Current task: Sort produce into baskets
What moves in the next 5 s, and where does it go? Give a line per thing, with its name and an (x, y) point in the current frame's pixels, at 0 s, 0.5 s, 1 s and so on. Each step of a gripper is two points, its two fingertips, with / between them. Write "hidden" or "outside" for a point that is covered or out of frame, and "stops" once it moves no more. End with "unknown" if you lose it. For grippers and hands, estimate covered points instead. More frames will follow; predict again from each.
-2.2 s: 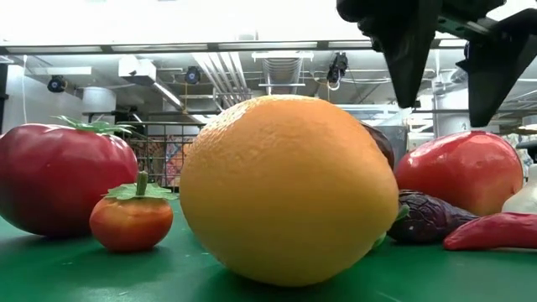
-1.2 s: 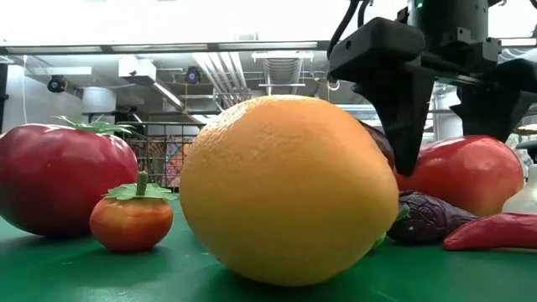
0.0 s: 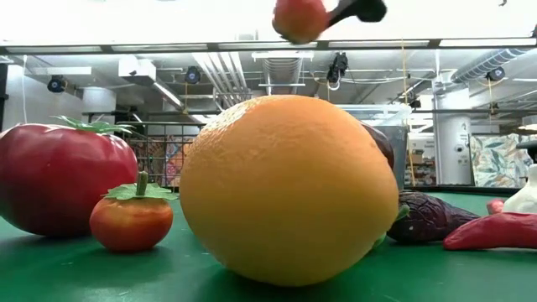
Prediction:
large red-orange tomato: (300, 17) (253, 70) (238, 101) (238, 104) (242, 107) hidden hidden (255, 110) (243, 107) hidden hidden
robot's right gripper: (288, 1)/(315, 33) (248, 55)/(267, 72) (232, 88)/(255, 101) (233, 90)/(256, 102) (239, 97)/(262, 108) (247, 102)/(269, 109) (249, 103)/(270, 107) (246, 101)/(266, 106) (240, 96)/(259, 108) (243, 99)/(265, 111) (264, 33)/(280, 57)

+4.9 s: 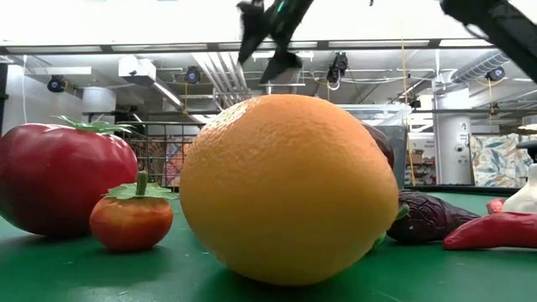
small yellow vegetable: hidden hidden hidden hidden hidden hidden hidden hidden (415, 57) (337, 36) hidden
robot's right gripper: (246, 63)/(264, 81) outside (473, 22)/(497, 42) outside outside outside outside outside (411, 55)/(412, 56) (328, 50)/(330, 51) (317, 71)/(328, 78)

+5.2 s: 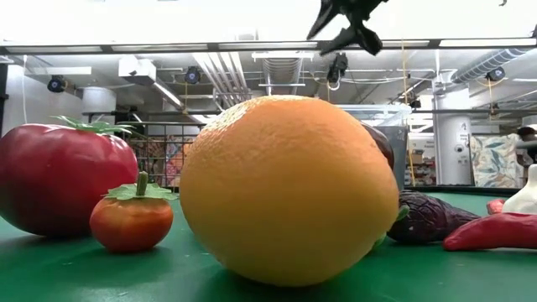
robot's left gripper: outside outside outside (200, 27)/(194, 15) (216, 114)/(211, 109) (223, 144)/(216, 141) (222, 169)/(212, 170) (220, 189)/(211, 196) (204, 193)/(197, 196) (169, 105)/(157, 98) (225, 93)/(226, 86)
robot's right gripper: (311, 41)/(321, 54) outside outside outside/(447, 9) outside/(437, 12) stops

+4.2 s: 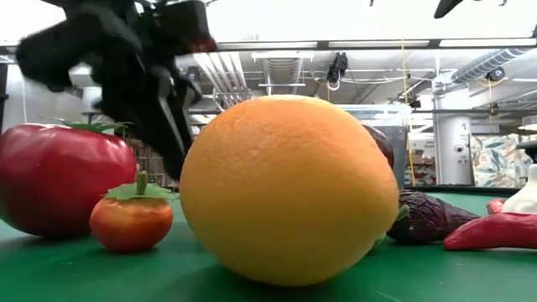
small pinkish-red vegetable: (501, 207) (501, 207) (501, 207) (501, 207) (501, 207) (501, 207) (501, 207) (501, 207) hidden (512, 180) (424, 78)
robot's left gripper: (193, 166)/(184, 167) (183, 69)/(176, 57) (242, 104)/(244, 99) (249, 117)/(250, 114) (249, 115)/(251, 111) (240, 51)/(244, 39) (215, 0)/outside (212, 13)/outside (215, 21)/(219, 6) (215, 23)/(220, 9) (171, 18)/outside
robot's right gripper: outside/(435, 14) outside/(435, 14) outside/(435, 14) outside/(434, 14) outside/(434, 14) outside/(462, 17) (504, 95)/(535, 103) (493, 176)/(533, 184) (492, 204)/(527, 208) (524, 199)/(525, 199) (429, 63)/(430, 63)

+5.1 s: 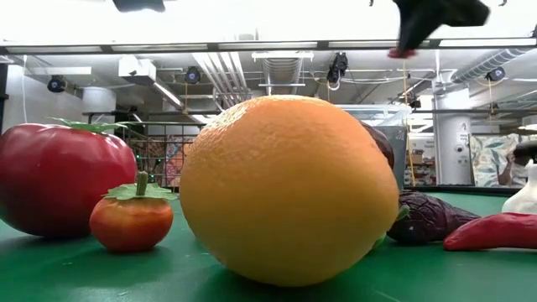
large dark red tomato: (62, 179) (62, 179) (62, 179) (62, 179) (62, 179) (62, 179) (62, 179) (62, 179) (70, 149) (84, 101) (125, 61)
robot's left gripper: (164, 12)/outside (133, 1)/outside (137, 3)/outside outside (107, 68)/(77, 31) (130, 91)/(72, 49) (120, 124)/(50, 86) (107, 146)/(29, 113) (111, 175)/(28, 156) (99, 174)/(36, 161) (163, 44)/(160, 27)
robot's right gripper: (403, 56)/(404, 56) (364, 72)/(364, 72) (354, 86)/(363, 88) (352, 82)/(366, 86) stops

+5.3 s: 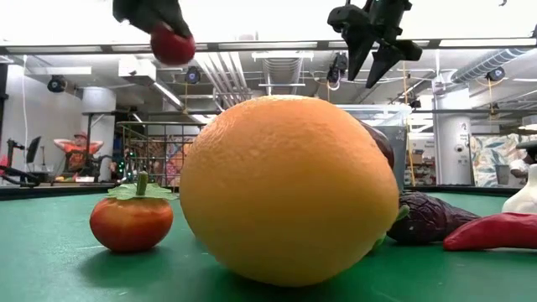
large dark red tomato: (173, 44) (180, 106) hidden hidden hidden hidden hidden hidden hidden hidden hidden
white garlic bulb: (529, 198) (529, 198) (529, 198) (529, 198) (529, 198) (529, 198) (529, 198) (529, 198) (519, 138) (422, 77) (354, 55)
robot's left gripper: (177, 47)/(189, 39) (180, 110)/(194, 104) (181, 129)/(196, 126) (193, 103)/(209, 95) (203, 45)/(217, 20) (215, 25)/outside (215, 25)/outside (215, 24)/outside (214, 23)/outside (177, 5)/outside (97, 16)/outside
robot's right gripper: (352, 79)/(367, 86) (359, 73)/(373, 80) (359, 72)/(374, 79) (363, 56)/(378, 66) outside/(427, 5) (527, 4)/outside outside (519, 162)/(529, 164) (516, 121)/(516, 121) (383, 5)/(383, 5) (355, 62)/(355, 62)

